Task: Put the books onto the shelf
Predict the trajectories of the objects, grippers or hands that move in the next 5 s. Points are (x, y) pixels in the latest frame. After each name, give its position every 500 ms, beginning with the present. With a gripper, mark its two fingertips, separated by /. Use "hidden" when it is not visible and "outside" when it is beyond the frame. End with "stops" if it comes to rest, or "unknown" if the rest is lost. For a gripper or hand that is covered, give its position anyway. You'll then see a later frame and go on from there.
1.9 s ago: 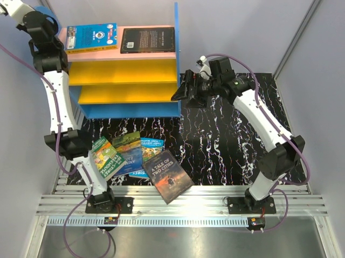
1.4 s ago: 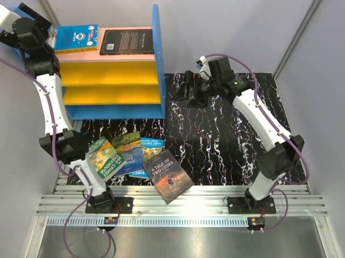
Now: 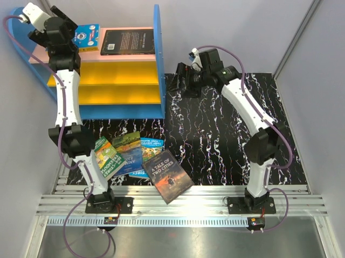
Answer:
dark A Tale of Two Cities book: (168, 176) (168, 176) (168, 176) (168, 176) (168, 176) (166, 173) (148, 143) (109, 74) (81, 27) (68, 9) (64, 18)
robot's left gripper: (48, 37)/(62, 20) (83, 59)/(98, 42) (118, 139)/(134, 128) (138, 185)/(152, 174) (156, 184)/(169, 174) (160, 171)/(162, 169) (150, 153)/(153, 151) (107, 80)/(111, 78) (80, 33)/(81, 30) (70, 17)/(70, 13) (63, 26)/(62, 23)
robot's right gripper: (167, 91)/(181, 96) (176, 126)/(190, 132) (181, 142)/(194, 149) (172, 161)/(184, 168) (169, 161)/(180, 169) (170, 163)/(181, 171) (177, 166)/(190, 174) (186, 159)/(200, 165) (191, 162)/(207, 166) (191, 160)/(208, 162) (189, 159)/(206, 160)

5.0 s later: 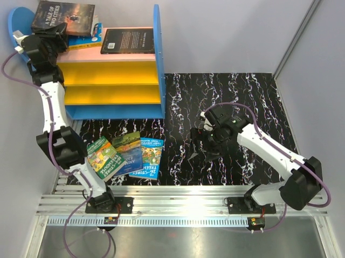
dark A Tale of Two Cities book: (64, 18) (68, 24) (70, 29) (69, 34) (72, 39) (74, 42) (74, 42) (74, 41) (76, 36) (78, 36) (76, 38)
robot's left gripper: (65, 27)/(63, 23) (70, 31)/(69, 27) (71, 33)/(65, 17) (68, 42)/(59, 25) (75, 35)/(64, 12) (74, 64)/(65, 43) (75, 68)/(68, 47) (67, 54)/(64, 46) (66, 45)/(65, 41) (70, 46)/(69, 42) (65, 51)/(61, 34)

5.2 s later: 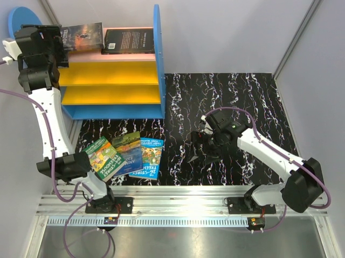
robot's left gripper: (64, 51)/(57, 26) (64, 61)/(55, 36) (73, 52)/(73, 51) (75, 53)/(75, 53) (79, 54)/(79, 54) (78, 52)/(78, 52) (76, 42)/(76, 42) (72, 40)/(72, 40) (79, 56)/(79, 56) (75, 51)/(75, 51) (67, 43)/(67, 43)

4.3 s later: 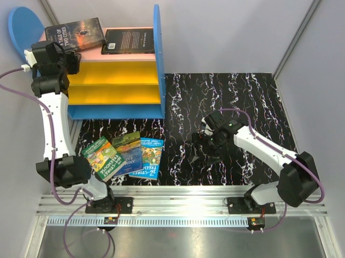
dark A Tale of Two Cities book: (75, 36) (75, 33) (74, 30) stops
blue and green Animal Farm book: (127, 154) (127, 154) (127, 154) (127, 154) (127, 154) (127, 154) (125, 154) (116, 155) (114, 150) (136, 154) (155, 154)
green 104-Storey Treehouse book: (104, 159) (104, 159) (104, 159) (104, 159) (104, 159) (104, 159) (103, 159) (94, 159) (90, 160) stops
robot's left gripper: (78, 55)/(78, 55) (69, 44)/(69, 44) (67, 41)/(67, 41) (58, 48)/(58, 48) (106, 119)/(118, 103) (123, 155)/(139, 146) (126, 162)/(144, 159) (127, 159)/(129, 159) (123, 144)/(123, 144) (139, 150)/(140, 151) (155, 156)/(156, 156)
robot's right gripper: (191, 162)/(207, 164) (191, 163)/(208, 165) (191, 161)/(208, 164) (190, 160)/(207, 162) (174, 146)/(188, 151) (163, 146)/(175, 154) (172, 159)/(184, 167) (175, 162)/(189, 168) (177, 162)/(190, 168) (180, 152)/(193, 158) (178, 129)/(193, 137)

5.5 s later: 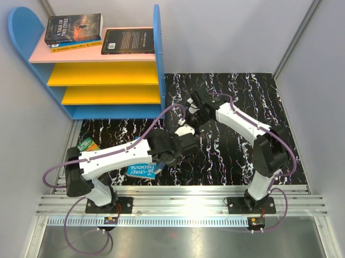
blue bookshelf with pink and yellow shelves: (96, 68) (96, 68) (96, 68) (96, 68) (96, 68) (96, 68) (96, 68) (100, 67) (104, 66) stops
blue book with yellow spine: (75, 36) (75, 36) (75, 36) (75, 36) (75, 36) (75, 36) (75, 36) (79, 35) (83, 35) stops
black book: (128, 41) (128, 41) (128, 41) (128, 41) (128, 41) (128, 41) (128, 41) (132, 40) (137, 38) stops
dark A Tale of Two Cities book: (74, 29) (74, 29) (74, 29) (74, 29) (74, 29) (74, 29) (74, 29) (77, 29) (81, 29) stops
blue and green Animal Farm book: (170, 154) (161, 119) (148, 80) (123, 36) (106, 37) (136, 14) (129, 22) (132, 33) (136, 31) (139, 33) (140, 39)
robot's left gripper: (167, 157)/(168, 157) (157, 130)/(180, 135) (95, 127)/(110, 121) (90, 111)/(106, 102) (78, 127)/(89, 116) (94, 130)/(108, 120) (99, 130)/(114, 121) (89, 132)/(100, 121) (93, 136)/(106, 126) (93, 136)/(106, 127) (95, 135)/(109, 125)
robot's right gripper: (176, 141)/(177, 141) (177, 133)/(178, 133) (164, 74)/(165, 75) (139, 38)/(139, 39) (110, 49)/(110, 49) (151, 19)/(152, 20) (122, 39)/(122, 40) (143, 41)/(143, 42) (151, 38)/(151, 39) (158, 6)/(159, 25) (155, 55)/(161, 72)

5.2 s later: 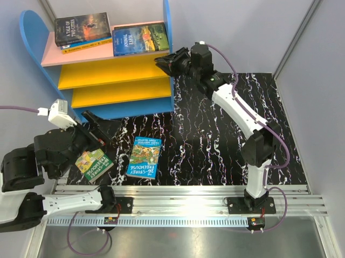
light blue 26-Storey Treehouse book: (144, 157) (144, 157) (144, 157) (146, 156) (147, 155) (159, 151) (174, 151) (179, 151) (175, 153) (162, 166) (157, 166)
robot's left gripper: (103, 131)/(119, 122) (109, 132)/(128, 124) (123, 156)/(141, 149) (126, 161)/(142, 155) (132, 159)/(149, 154) (142, 156)/(158, 152) (159, 157)/(171, 153) (167, 161)/(174, 158) (165, 164)/(170, 163) (149, 167)/(153, 166) (146, 150)/(162, 147)
robot's right gripper: (156, 60)/(157, 64) (146, 63)/(148, 69) (168, 146)/(181, 156) (153, 159)/(167, 166) (147, 157)/(159, 165) (152, 147)/(163, 154) (159, 138)/(172, 145) (190, 145)/(202, 154) (179, 138)/(183, 145) (170, 165)/(174, 171) (170, 175)/(175, 181)

